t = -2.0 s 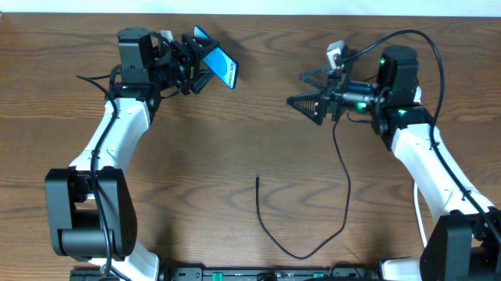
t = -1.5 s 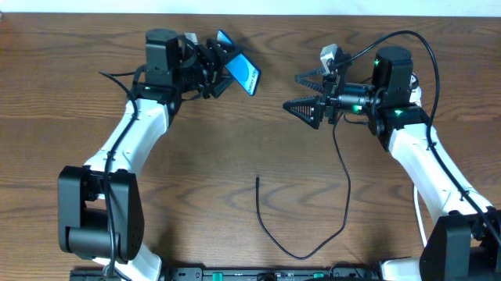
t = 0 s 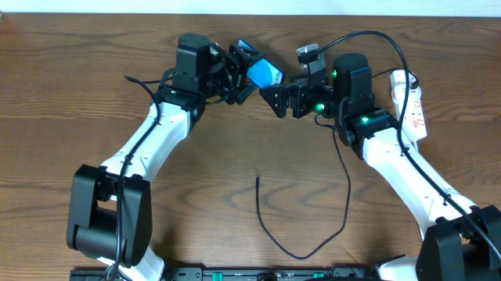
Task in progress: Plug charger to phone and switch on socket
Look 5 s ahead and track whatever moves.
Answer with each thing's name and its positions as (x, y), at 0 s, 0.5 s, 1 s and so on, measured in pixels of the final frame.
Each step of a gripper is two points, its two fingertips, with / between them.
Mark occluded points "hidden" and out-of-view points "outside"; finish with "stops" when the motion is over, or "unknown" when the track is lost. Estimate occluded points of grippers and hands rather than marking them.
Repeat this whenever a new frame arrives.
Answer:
blue-screen Galaxy smartphone: (260, 66) (266, 69) (272, 72) (275, 73) (279, 76) (282, 79) (283, 80) (283, 80) (283, 80) (285, 81) (308, 71)
robot's left gripper: (256, 80)/(263, 55) (267, 85)/(275, 60) (272, 88)/(279, 63) (272, 89)/(279, 62) (276, 91)/(281, 63) (277, 91)/(282, 64) (277, 91)/(282, 64) (277, 91)/(282, 64) (277, 92)/(282, 63) (278, 94)/(285, 61) (282, 96)/(291, 63)
robot's right gripper: (259, 91)/(287, 79) (262, 89)/(289, 79) (264, 87)/(291, 78) (265, 87)/(291, 79) (266, 87)/(290, 80) (269, 87)/(287, 81) (275, 86)/(284, 83) (281, 84)/(282, 83) (282, 84)/(282, 84) (285, 83)/(285, 83) (309, 73)/(309, 73)

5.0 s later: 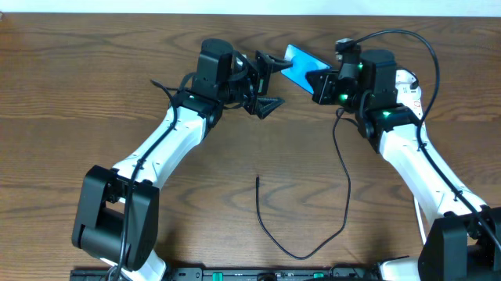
blue-screen Galaxy smartphone: (308, 71) (312, 68) (288, 66) (269, 66) (262, 71) (259, 73) (258, 73) (258, 73) (258, 73) (258, 73) (239, 75)
robot's left gripper: (282, 96)/(291, 63) (260, 82)/(267, 50) (257, 79)/(263, 47) (252, 76)/(257, 43) (249, 73)/(252, 40) (249, 72)/(250, 41) (249, 65)/(250, 48) (249, 62)/(249, 52) (249, 58)/(249, 57) (249, 58)/(249, 57) (244, 56)/(244, 55)
robot's right gripper: (309, 73)/(309, 73) (313, 68)/(313, 68) (292, 68)/(292, 68) (272, 70)/(272, 70) (261, 75)/(261, 75) (258, 76)/(258, 76) (257, 76)/(257, 76) (258, 77)/(258, 77) (258, 75)/(258, 76) (258, 71)/(257, 80) (258, 57)/(256, 94)

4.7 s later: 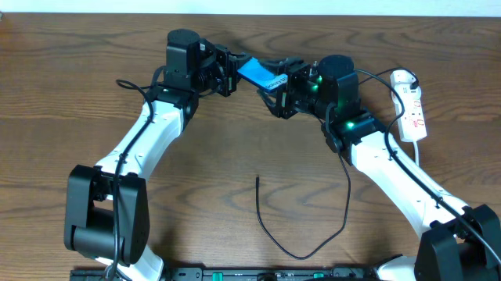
blue-screen Galaxy smartphone: (258, 73) (225, 76) (193, 80) (172, 108) (170, 120) (168, 124) stops
robot's left gripper: (249, 58)/(249, 56) (226, 51)/(226, 50) (183, 63)/(183, 62) (170, 86)/(170, 85) (170, 100)/(171, 99) stops
robot's right gripper: (258, 62)/(256, 90) (260, 55)/(262, 92) (271, 61)/(285, 85) (261, 97)/(283, 111) (248, 135)/(274, 143) (245, 168)/(267, 171) (247, 180)/(272, 183) (248, 184)/(272, 187) (250, 185)/(271, 188) (256, 187)/(264, 188) (260, 189)/(260, 189)

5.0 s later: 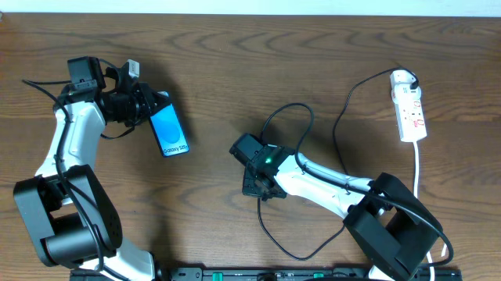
blue-screen Galaxy smartphone: (168, 124) (170, 117) (171, 97) (168, 64) (168, 59) (164, 52) (164, 52) (170, 56) (179, 64) (182, 69) (182, 70)
black charger cable: (349, 190) (341, 193) (331, 192) (319, 183) (306, 172) (304, 165) (309, 164) (308, 166) stops
robot's left gripper: (168, 101)/(168, 100) (170, 98)/(171, 98) (175, 70)/(175, 70) (166, 32)/(166, 32) (163, 25)/(163, 24) (160, 17)/(160, 17) (161, 17)/(160, 17) (162, 19)/(162, 19) (182, 35)/(182, 35) (182, 39)/(182, 39) (183, 40)/(183, 39)
robot's right gripper: (260, 189)/(260, 189) (243, 181)/(243, 181) (212, 157)/(212, 157) (200, 144)/(200, 144) (190, 129)/(190, 129) (205, 114)/(205, 114) (219, 110)/(219, 110) (219, 118)/(219, 118) (204, 136)/(204, 136) (202, 134)/(202, 134) (201, 130)/(201, 130)

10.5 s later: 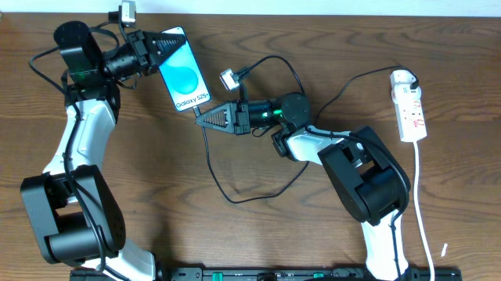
blue-screen Galaxy smartphone: (182, 69) (184, 70) (184, 70) (174, 72) (163, 74) (159, 74) (159, 74) (159, 74) (162, 81) (171, 104) (179, 124)
black charger cable: (305, 167) (305, 167) (305, 167) (302, 165) (299, 164) (297, 163) (297, 163) (297, 163) (297, 164) (304, 172) (311, 179)
robot's left gripper: (184, 40)/(184, 39) (187, 40)/(187, 40) (187, 40)/(187, 40) (194, 45)/(194, 45) (166, 43)/(166, 42) (161, 44)/(161, 43) (161, 44)/(161, 43) (161, 44)/(161, 43) (163, 50)/(163, 50) (172, 74)/(172, 74) (174, 106)/(174, 105)
robot's right gripper: (197, 122)/(197, 122) (197, 122)/(197, 122) (197, 122)/(197, 122) (199, 115)/(198, 112) (210, 113)/(208, 108) (213, 108)/(220, 114) (220, 114)/(237, 122) (245, 104)/(275, 110) (281, 99)/(318, 107) stops

